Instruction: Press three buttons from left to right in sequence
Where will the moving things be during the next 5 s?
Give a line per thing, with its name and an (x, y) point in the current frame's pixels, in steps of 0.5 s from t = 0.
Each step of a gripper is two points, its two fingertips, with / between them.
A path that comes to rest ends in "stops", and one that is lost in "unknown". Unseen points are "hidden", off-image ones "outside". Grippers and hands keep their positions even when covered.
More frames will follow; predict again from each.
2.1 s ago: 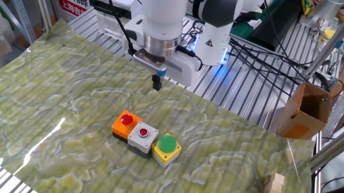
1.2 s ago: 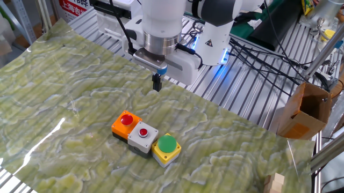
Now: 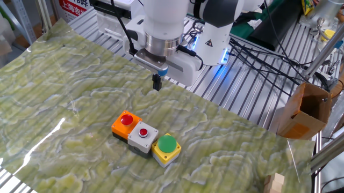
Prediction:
gripper: (157, 88)/(157, 88) (157, 88)/(157, 88) (156, 87)/(156, 87) (156, 87)/(156, 87) (154, 86)/(154, 86) (146, 89)/(146, 89) (127, 94)/(127, 94) (117, 108)/(117, 108) (118, 112)/(118, 112) (119, 112)/(119, 112) (126, 114)/(126, 114)

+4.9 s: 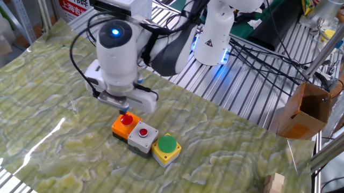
gripper: (125, 114)/(125, 114) (127, 114)/(127, 114) (127, 117)/(127, 117) (126, 121)/(126, 121) (128, 117)/(128, 117) (131, 109)/(131, 109) (132, 108)/(132, 108) (132, 108)/(132, 108) (132, 108)/(132, 108) (127, 106)/(150, 117) (122, 121)/(146, 132)

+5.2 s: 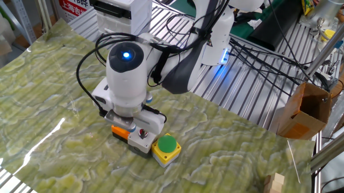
gripper: (118, 126)/(142, 136) (116, 122)/(140, 132) (119, 121)/(142, 131) (120, 119)/(143, 129) (118, 120)/(141, 129) (118, 121)/(142, 131) (118, 123)/(141, 133) (120, 117)/(143, 127) (122, 110)/(146, 121) stops

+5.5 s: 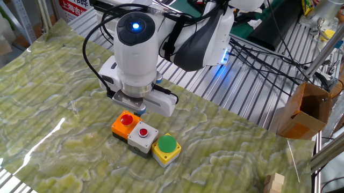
gripper: (132, 113)/(141, 117) (151, 116)/(151, 116) (167, 120)/(167, 120) (168, 128)/(168, 128) (166, 132)/(166, 132) stops

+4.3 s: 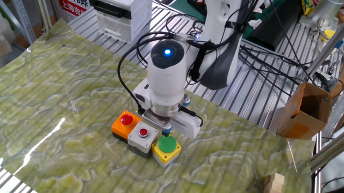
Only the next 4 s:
gripper: (166, 134)/(166, 134) (166, 134)/(166, 134) (170, 137)/(170, 137) (169, 140)/(169, 140) (166, 145)/(166, 145) (165, 148)/(165, 148) (166, 148)/(166, 148) (168, 136)/(168, 136) (167, 121)/(167, 121)

